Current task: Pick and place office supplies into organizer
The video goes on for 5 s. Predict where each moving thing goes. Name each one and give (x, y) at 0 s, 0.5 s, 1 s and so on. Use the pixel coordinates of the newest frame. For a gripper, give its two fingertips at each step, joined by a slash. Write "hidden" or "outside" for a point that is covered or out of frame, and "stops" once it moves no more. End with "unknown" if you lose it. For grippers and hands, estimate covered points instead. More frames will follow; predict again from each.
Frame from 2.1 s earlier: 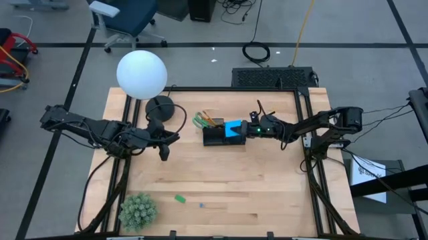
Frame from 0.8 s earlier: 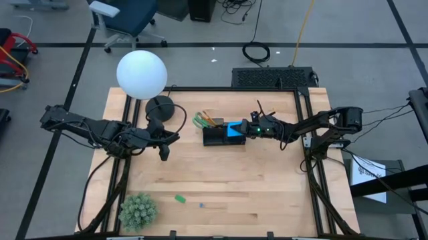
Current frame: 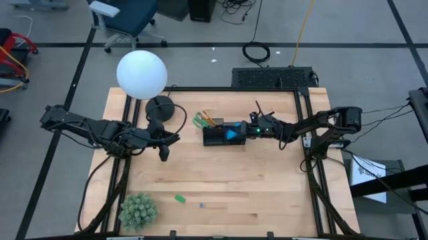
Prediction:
robot's left gripper: (179, 136)/(180, 138) (179, 136)/(180, 139) (179, 138)/(180, 140) (179, 151)/(179, 153) (179, 159)/(178, 161) (178, 173)/(178, 175) (174, 179)/(173, 182) (171, 179)/(170, 182) (173, 190)/(172, 193) (176, 195)/(174, 198) (180, 198)/(179, 201)
robot's right gripper: (229, 128)/(232, 130) (229, 123)/(231, 125) (228, 120)/(229, 122) (227, 120)/(227, 122) (229, 117)/(229, 119) (233, 121)/(230, 121) (230, 124)/(228, 124) stops

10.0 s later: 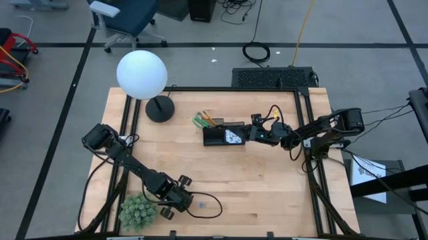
robot's left gripper: (185, 199)/(183, 202) (184, 194)/(183, 196) (188, 193)/(187, 195) (195, 179)/(194, 181) (203, 164)/(203, 166) (208, 149)/(208, 151) (210, 139)/(210, 141) (210, 134)/(210, 136) (213, 131)/(213, 133) stops

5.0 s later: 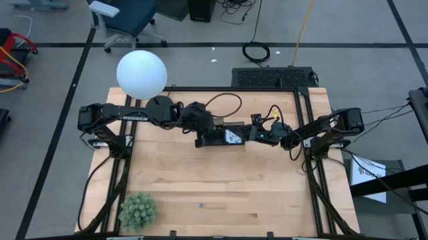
robot's left gripper: (214, 128)/(214, 130) (214, 127)/(214, 132) (214, 127)/(214, 132) (214, 134)/(214, 138) (215, 147)/(215, 151) (213, 165)/(212, 170) (204, 182)/(203, 187) (203, 198)/(201, 203) stops

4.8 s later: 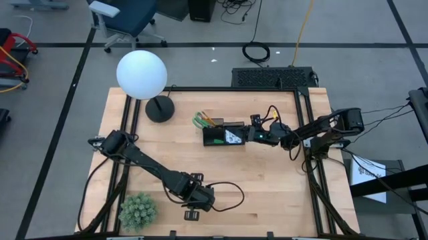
robot's left gripper: (200, 198)/(199, 203) (203, 202)/(203, 207) (200, 204)/(200, 209) (201, 203)/(200, 208) (202, 203)/(201, 208) (201, 203)/(199, 209) (202, 199)/(199, 212) (203, 201)/(201, 211) (201, 201)/(200, 211) stops

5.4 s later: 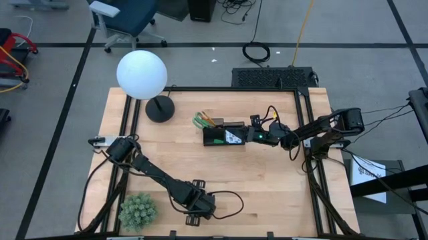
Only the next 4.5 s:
robot's left gripper: (200, 199)/(199, 209) (201, 202)/(201, 206) (201, 204)/(201, 205) (200, 203)/(200, 204) (197, 197)/(197, 198) (196, 194)/(196, 194) (198, 184)/(198, 184) (201, 172)/(201, 173) (203, 161)/(203, 162) (204, 156)/(204, 156)
robot's right gripper: (227, 129)/(226, 129) (227, 129)/(226, 129) (227, 129)/(226, 129) (227, 129)/(226, 129) (227, 129)/(226, 129) (227, 129)/(226, 129) (226, 129)/(226, 130) (226, 130)/(226, 130) (227, 127)/(227, 127) (251, 111)/(248, 107)

